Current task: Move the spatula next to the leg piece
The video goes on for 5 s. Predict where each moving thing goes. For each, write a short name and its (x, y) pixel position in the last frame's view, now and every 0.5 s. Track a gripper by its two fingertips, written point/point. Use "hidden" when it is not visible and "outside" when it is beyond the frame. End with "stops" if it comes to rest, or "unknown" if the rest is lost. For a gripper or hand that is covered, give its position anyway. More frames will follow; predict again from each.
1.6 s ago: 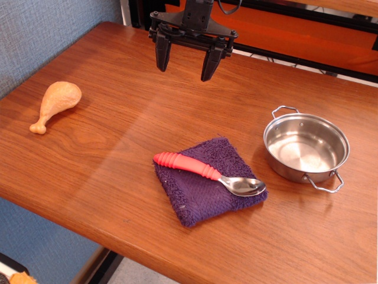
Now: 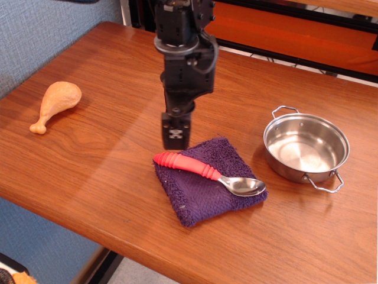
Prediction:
spoon with red handle: (210, 173) (210, 173) (210, 173) (210, 173) (209, 165) (200, 144) (164, 109) (114, 110) (95, 124) (91, 134) (95, 138)
black robot gripper: (179, 121)/(176, 148) (185, 134)/(177, 161) (190, 146)/(178, 174) (192, 159)/(183, 179) (188, 159)/(185, 172) (178, 139)/(176, 152) (145, 108)/(144, 120) (88, 113)/(101, 125) (72, 135)/(92, 144) (68, 148)/(91, 155) (70, 150)/(94, 159)

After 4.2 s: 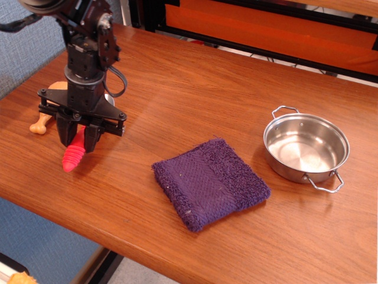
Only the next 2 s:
spoon with red handle: (89, 131) (93, 136) (95, 138) stops
black robot gripper: (67, 146)/(89, 152) (69, 149)/(92, 156) (61, 148)/(96, 160) (90, 117)/(123, 136) (107, 99)/(140, 121)

